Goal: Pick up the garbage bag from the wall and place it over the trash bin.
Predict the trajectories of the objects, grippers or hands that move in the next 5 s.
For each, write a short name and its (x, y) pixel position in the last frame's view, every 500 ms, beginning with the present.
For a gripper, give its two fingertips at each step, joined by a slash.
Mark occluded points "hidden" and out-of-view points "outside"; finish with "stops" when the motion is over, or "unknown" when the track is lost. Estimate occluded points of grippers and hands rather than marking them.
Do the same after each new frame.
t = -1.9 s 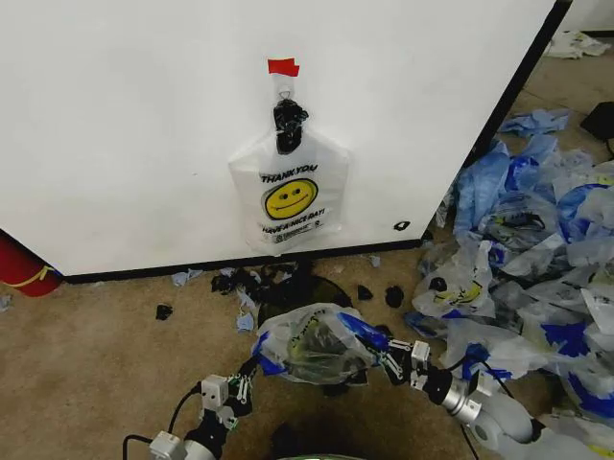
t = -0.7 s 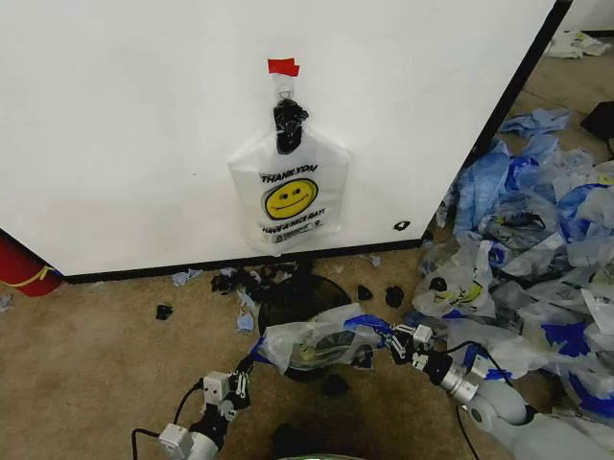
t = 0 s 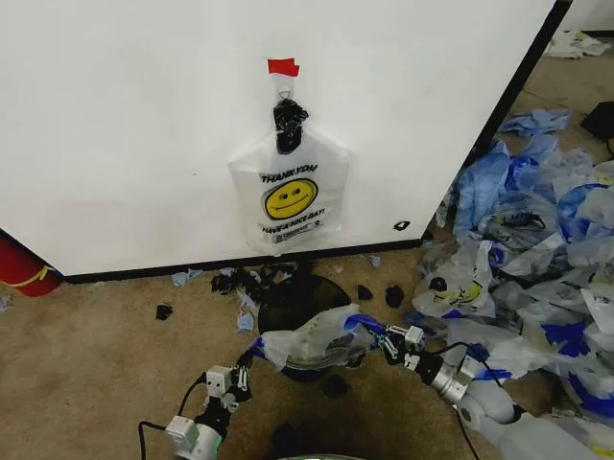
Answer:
robot's left gripper: (253, 348)/(254, 348) (258, 350)/(258, 350) (263, 352)/(263, 352) (259, 348)/(268, 350) (244, 351)/(272, 357) (234, 361)/(269, 368) (222, 363)/(259, 372) (217, 268)/(255, 278) (262, 262)/(294, 274) (290, 276)/(318, 295) (284, 277)/(301, 290)
robot's right gripper: (363, 319)/(363, 319) (360, 317)/(360, 317) (360, 314)/(360, 314) (367, 307)/(361, 314) (380, 305)/(363, 328) (388, 301)/(370, 330) (389, 274)/(369, 307) (426, 209)/(392, 234) (465, 211)/(426, 233) (479, 225)/(439, 246) (477, 231)/(437, 253)

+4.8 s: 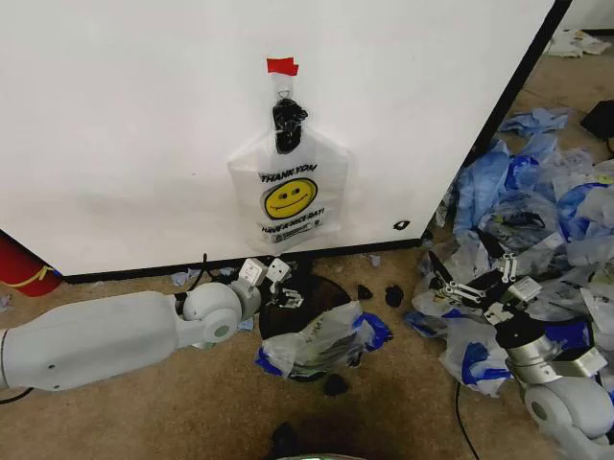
translucent smiley bag with blue handles: (322, 342) (331, 338) (337, 329) (330, 317) (305, 327) (320, 349) (323, 345) stops
black mesh trash bin: (306, 326) (313, 325) (316, 322) (306, 320) (281, 336) (296, 349) (299, 347) (299, 347) (299, 347) (299, 347) (306, 347)
robot's left gripper: (285, 274)/(310, 291) (290, 286)/(299, 293) (287, 287)/(288, 287) (263, 316)/(264, 315) (242, 333)/(243, 332) (248, 350)/(257, 345) (209, 303)/(238, 289) (199, 302)/(235, 289) (198, 309)/(234, 296) (197, 314)/(233, 302) (200, 318)/(237, 307)
robot's right gripper: (478, 230)/(438, 252) (474, 232)/(434, 254) (468, 236)/(429, 258) (458, 235)/(420, 256) (443, 237)/(407, 258) (444, 240)/(408, 260) (417, 279)/(388, 294) (391, 322)/(362, 333) (391, 326)/(361, 336) (380, 327)/(349, 335) (367, 329)/(334, 337)

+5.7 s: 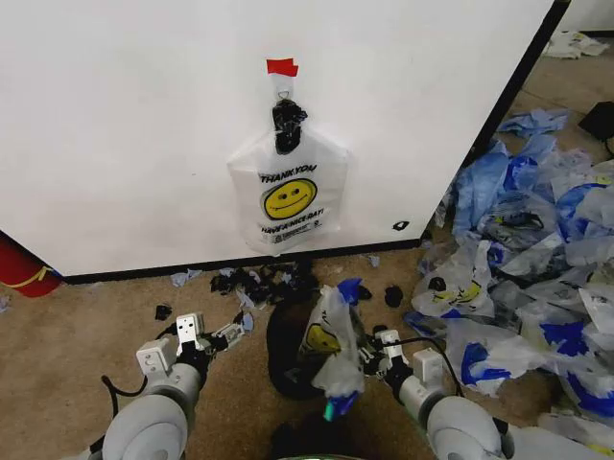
translucent smiley bag with blue handles: (334, 345) (347, 347) (361, 313) (373, 276) (370, 278) (369, 279) (367, 278) (362, 272) (360, 269) (358, 265) (357, 262)
black mesh trash bin: (316, 347) (328, 357) (346, 332) (357, 299) (355, 301) (354, 303) (355, 301) (357, 295) (359, 286) (362, 275) (364, 265)
robot's left gripper: (204, 322)/(241, 313) (205, 321)/(242, 313) (236, 279)/(269, 270) (297, 243)/(328, 238) (322, 246)/(356, 244) (322, 244)/(351, 240) (331, 244)/(341, 243) (317, 243)/(317, 243) (284, 245)/(284, 245) (272, 256)/(272, 256) (282, 272)/(282, 272)
robot's right gripper: (363, 336)/(350, 339) (366, 336)/(366, 336) (383, 282)/(382, 282) (381, 255)/(381, 255) (379, 255)/(379, 255) (380, 257)/(380, 257) (381, 257)/(381, 257) (384, 252)/(384, 252) (393, 237)/(393, 237) (400, 226)/(399, 226) (412, 221)/(411, 221)

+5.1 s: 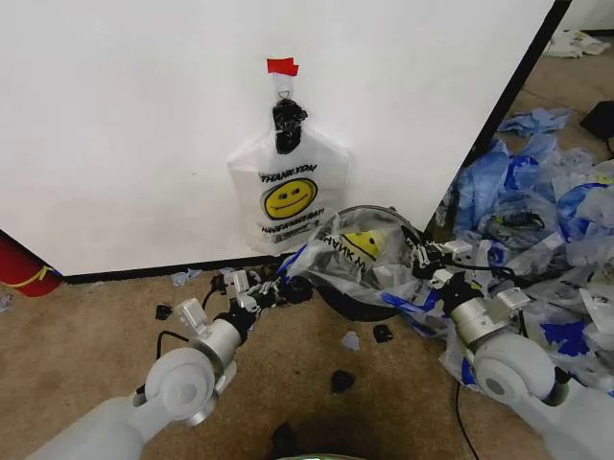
translucent smiley bag with blue handles: (357, 262) (358, 262) (365, 253) (362, 254) (353, 266) (353, 269) (357, 275) (359, 262) (353, 250) (347, 248) (344, 246)
black mesh trash bin: (365, 263) (372, 264) (376, 256) (372, 257) (363, 270) (365, 272) (368, 278) (366, 264) (364, 253) (356, 251) (354, 250)
robot's left gripper: (281, 276)/(281, 276) (274, 279)/(274, 279) (284, 275)/(285, 275) (269, 277)/(284, 270) (264, 286)/(289, 274) (263, 282)/(287, 269) (269, 286)/(293, 274) (284, 280)/(310, 265) (327, 286)/(353, 268) (342, 291)/(368, 272) (338, 292)/(365, 275)
robot's right gripper: (413, 222)/(413, 222) (419, 219)/(418, 219) (425, 211)/(425, 212) (414, 219)/(414, 219) (406, 233)/(405, 234) (407, 237)/(406, 237) (404, 244)/(404, 244) (411, 233)/(411, 233) (409, 222)/(409, 222) (399, 221)/(398, 221) (396, 219)/(396, 219)

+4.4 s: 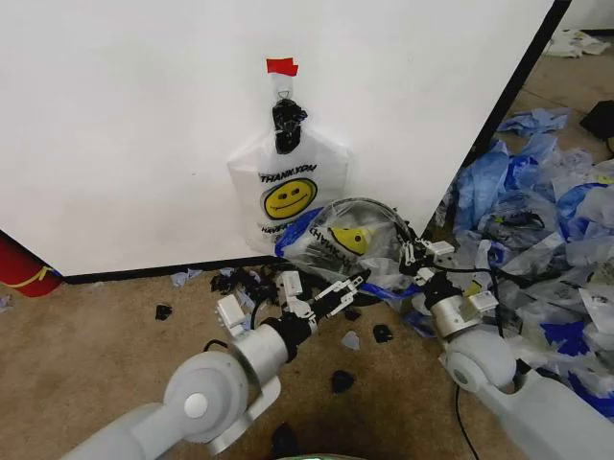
translucent smiley bag with blue handles: (347, 248) (345, 246) (343, 246) (342, 247) (342, 248) (342, 248) (345, 243) (347, 229) (348, 227) (351, 235) (351, 241)
black mesh trash bin: (357, 251) (354, 250) (353, 249) (351, 250) (351, 250) (351, 250) (353, 245) (354, 229) (359, 222) (362, 232) (362, 239)
robot's left gripper: (340, 290)/(367, 271) (338, 291)/(364, 274) (339, 292)/(366, 275) (339, 292)/(368, 276) (345, 287)/(364, 276) (356, 285)/(359, 283) (354, 288)/(354, 288) (340, 289)/(340, 289) (340, 297)/(340, 297) (326, 292)/(326, 292) (325, 300)/(332, 296)
robot's right gripper: (401, 221)/(401, 221) (395, 219)/(395, 219) (399, 220)/(399, 220) (396, 218)/(395, 218) (393, 222)/(392, 222) (395, 219)/(395, 219) (403, 216)/(403, 216) (407, 208)/(407, 208) (415, 201)/(414, 201) (418, 216)/(418, 216) (417, 223)/(417, 223)

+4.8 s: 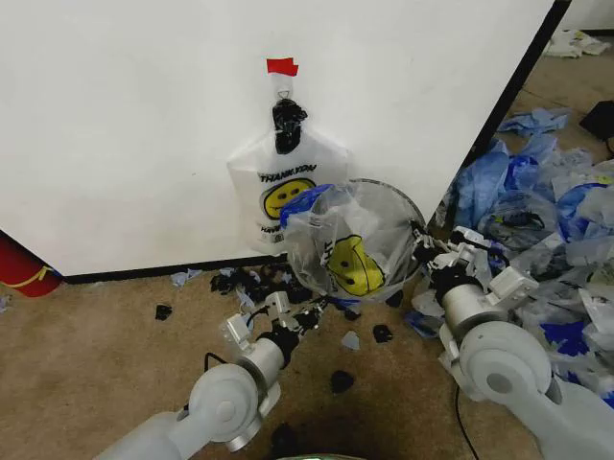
translucent smiley bag with blue handles: (350, 241) (351, 239) (353, 237) (357, 238) (352, 246) (351, 250) (352, 250) (349, 249) (348, 250) (343, 257) (344, 260)
black mesh trash bin: (363, 240) (362, 238) (363, 236) (366, 236) (363, 243) (362, 247) (362, 247) (360, 246) (358, 247) (352, 250) (350, 254)
robot's left gripper: (323, 297)/(328, 295) (314, 302)/(325, 296) (289, 312)/(313, 298) (244, 270)/(268, 253) (258, 234)/(274, 219) (268, 241)/(282, 226) (277, 240)/(292, 225) (286, 231)/(292, 223) (288, 226)/(288, 226) (284, 232)/(284, 232) (289, 243)/(289, 242)
robot's right gripper: (418, 222)/(418, 221) (417, 223)/(417, 223) (419, 217)/(419, 217) (421, 215)/(421, 215) (413, 222)/(413, 222) (415, 222)/(415, 222) (415, 222)/(415, 222) (413, 220)/(412, 220) (411, 222)/(410, 221) (407, 225)/(407, 225) (405, 223)/(405, 223)

